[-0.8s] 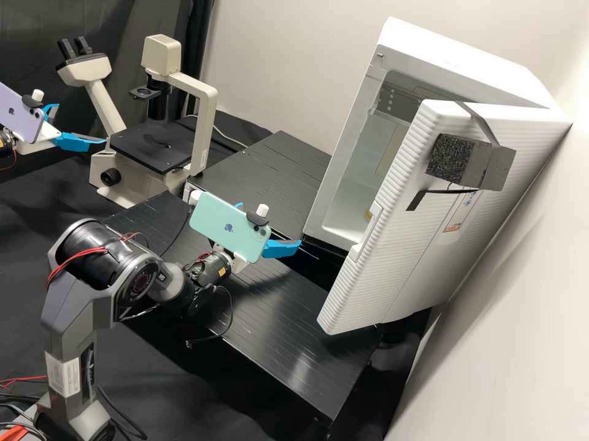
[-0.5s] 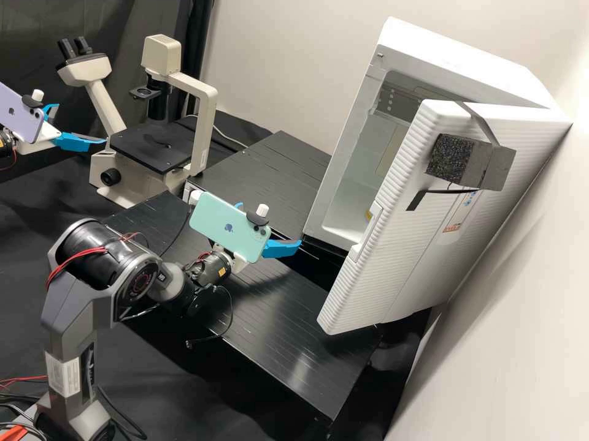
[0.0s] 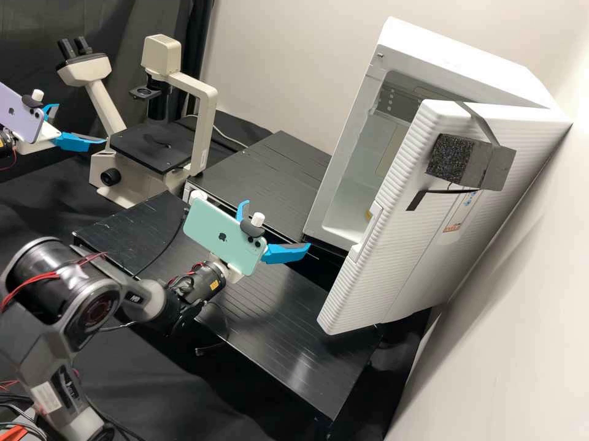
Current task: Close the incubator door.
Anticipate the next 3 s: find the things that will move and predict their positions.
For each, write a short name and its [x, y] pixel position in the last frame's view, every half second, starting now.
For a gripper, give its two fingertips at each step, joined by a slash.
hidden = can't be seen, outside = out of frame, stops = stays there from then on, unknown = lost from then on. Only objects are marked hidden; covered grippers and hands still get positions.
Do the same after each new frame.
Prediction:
white incubator door: [439, 208] [439, 208] [439, 208] [439, 208] [433, 202] [424, 185] [423, 177]
right blue gripper: [248, 200]/[309, 244] [261, 198]/[327, 259] [292, 223]/[352, 296] [317, 232]/[372, 307] [315, 218]/[370, 289] [288, 188]/[348, 243] [279, 173]/[342, 216]

